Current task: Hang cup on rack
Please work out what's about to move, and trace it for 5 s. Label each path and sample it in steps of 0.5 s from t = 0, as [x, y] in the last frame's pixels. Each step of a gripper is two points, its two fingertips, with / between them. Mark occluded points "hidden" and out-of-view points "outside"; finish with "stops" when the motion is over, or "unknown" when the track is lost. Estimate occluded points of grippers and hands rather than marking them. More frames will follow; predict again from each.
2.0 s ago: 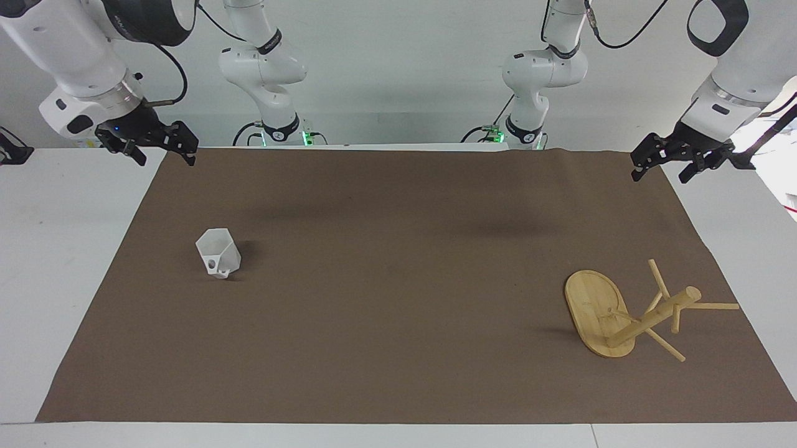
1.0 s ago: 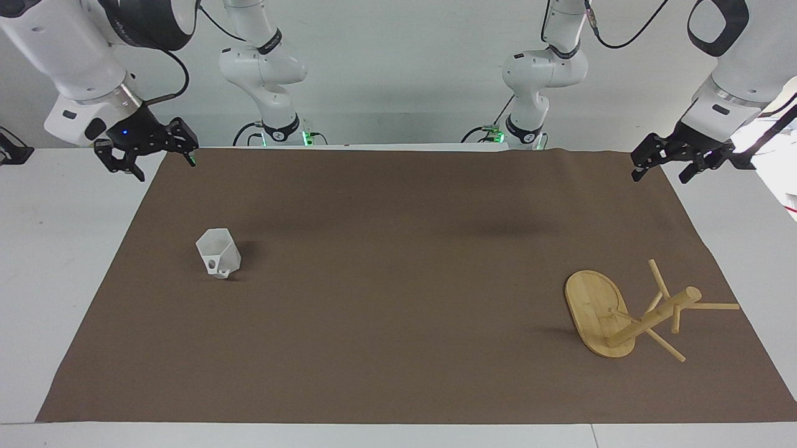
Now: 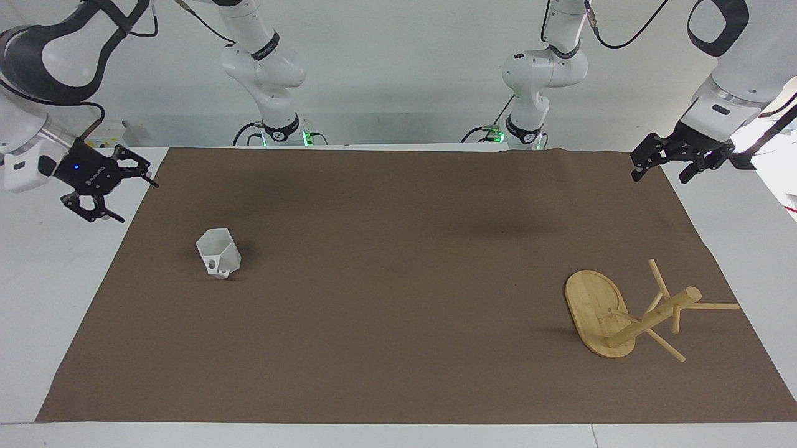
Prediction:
white faceted cup: [218, 253] [218, 253] [218, 253] [218, 253] [218, 253] [218, 253] [218, 253] [218, 253] [233, 253] [344, 252] [457, 229]
robot's left gripper: [638, 177]/[683, 179] [638, 177]/[683, 179] [638, 177]/[683, 179] [638, 177]/[683, 179] [638, 177]/[683, 179] [638, 177]/[683, 179] [638, 177]/[683, 179] [638, 177]/[683, 179] [638, 177]/[683, 179] [627, 177]/[672, 180] [606, 175]/[651, 180]
robot's right gripper: [127, 210]/[162, 181] [125, 220]/[156, 188] [144, 216]/[167, 186] [168, 255]/[182, 220] [195, 267]/[204, 236] [200, 270]/[209, 239] [210, 270]/[219, 240] [222, 270]/[229, 240] [237, 267]/[240, 243] [340, 271]/[339, 243] [460, 246]/[459, 218]

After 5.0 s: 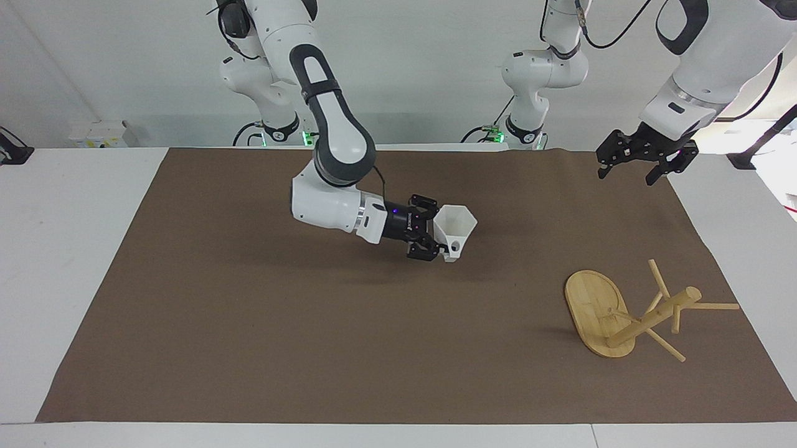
white faceted cup: [455, 231] [481, 208] [494, 200] [494, 202] [492, 203] [494, 206] [523, 233] [565, 274] [589, 300] [601, 312] [608, 314]
robot's left gripper: [604, 175]/[649, 181] [598, 182]/[640, 180] [524, 181]/[564, 178] [499, 192]/[532, 186] [506, 198]/[514, 197] [509, 199]/[511, 198] [536, 231]/[537, 231] [578, 261]/[578, 261] [597, 292]/[598, 291] [609, 299]/[610, 299] [622, 299]/[623, 298]
robot's right gripper: [457, 248]/[456, 220] [482, 225]/[481, 198] [495, 217]/[494, 191] [493, 219]/[493, 193] [493, 219]/[493, 193] [490, 220]/[491, 188] [381, 251]/[387, 216] [258, 269]/[274, 234] [150, 216]/[182, 182] [159, 161]/[204, 149] [153, 150]/[198, 150]

